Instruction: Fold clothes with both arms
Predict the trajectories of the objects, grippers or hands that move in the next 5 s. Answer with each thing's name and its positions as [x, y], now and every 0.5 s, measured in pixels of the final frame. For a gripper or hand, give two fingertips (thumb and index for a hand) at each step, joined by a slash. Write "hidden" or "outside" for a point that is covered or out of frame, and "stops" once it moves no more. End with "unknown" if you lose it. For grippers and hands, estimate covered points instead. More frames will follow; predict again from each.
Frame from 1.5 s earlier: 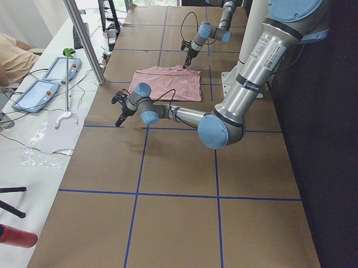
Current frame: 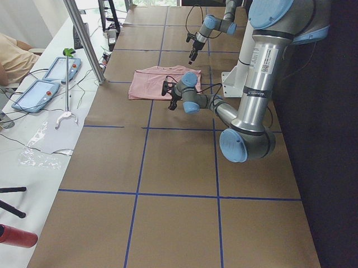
hand on the right: outside outside outside outside outside outside outside outside [47, 25]/[50, 27] [40, 26]/[44, 28] [31, 29]/[34, 30]
robot's left gripper: [170, 108]/[172, 96] [198, 100]/[195, 88] [202, 97]/[200, 91] [201, 100]/[199, 94] [201, 102]/[199, 96] [201, 100]/[199, 96] stops
robot's right gripper: [190, 64]/[190, 59] [190, 64]/[190, 59] [190, 64]/[190, 59] [190, 64]/[190, 59] [190, 64]/[190, 59] [189, 64]/[190, 58] [190, 64]/[190, 59] [193, 68]/[196, 63] [196, 72]/[198, 68] [196, 75]/[197, 71] [196, 75]/[197, 71]

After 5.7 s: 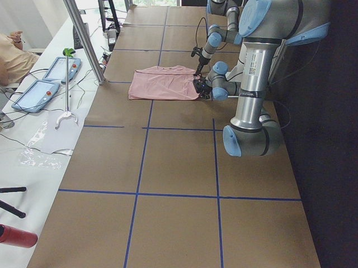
pink T-shirt: [166, 84] [166, 84] [171, 82] [177, 80] [181, 80] [180, 82] stops
hand on the right: [17, 32]/[22, 32] [15, 32]/[20, 31] [13, 31]/[18, 30] [12, 29]/[17, 29] [11, 30]/[16, 30] [12, 33]/[17, 33] [13, 37]/[18, 36] stops
robot's left gripper: [200, 97]/[200, 97] [200, 97]/[200, 97] [200, 96]/[200, 95] [206, 81]/[206, 81] [213, 69]/[213, 69] [198, 72]/[198, 72] [182, 78]/[181, 78] [173, 86]/[173, 86] [169, 89]/[169, 89] [154, 96]/[155, 92] [152, 98]/[154, 87]
robot's right gripper: [196, 76]/[198, 72] [197, 75]/[197, 74] [196, 73]/[196, 73] [200, 58]/[200, 58] [205, 48]/[205, 48] [198, 52]/[198, 51] [184, 58]/[184, 58] [177, 65]/[177, 65] [174, 68]/[174, 68] [162, 71]/[163, 69] [157, 70]/[158, 63]

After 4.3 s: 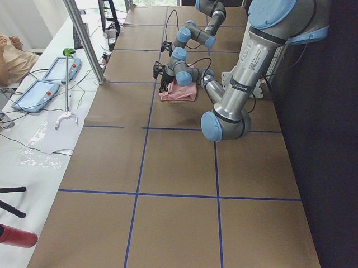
hand on the left: [6, 41]/[4, 37] [6, 42]/[4, 37] [7, 42]/[5, 37] [6, 39]/[3, 35] [5, 35]/[1, 32] [5, 35]/[1, 32] [5, 35]/[2, 33] [7, 36]/[5, 35] [11, 38]/[11, 39] [14, 39]/[17, 42] [12, 40]/[15, 43]
robot's left gripper: [161, 93]/[161, 91] [152, 98]/[153, 89] [153, 96]/[155, 85] [152, 94]/[157, 83] [147, 108]/[155, 98] [151, 139]/[158, 127] [146, 164]/[153, 149] [148, 196]/[154, 176] [159, 199]/[163, 177] stops
robot's right gripper: [168, 69]/[168, 68] [158, 71]/[159, 65] [158, 68]/[159, 60] [158, 52]/[158, 45] [162, 27]/[160, 21] [174, 20]/[172, 14] [178, 13]/[177, 8] [181, 4]/outside [182, 4]/outside stops

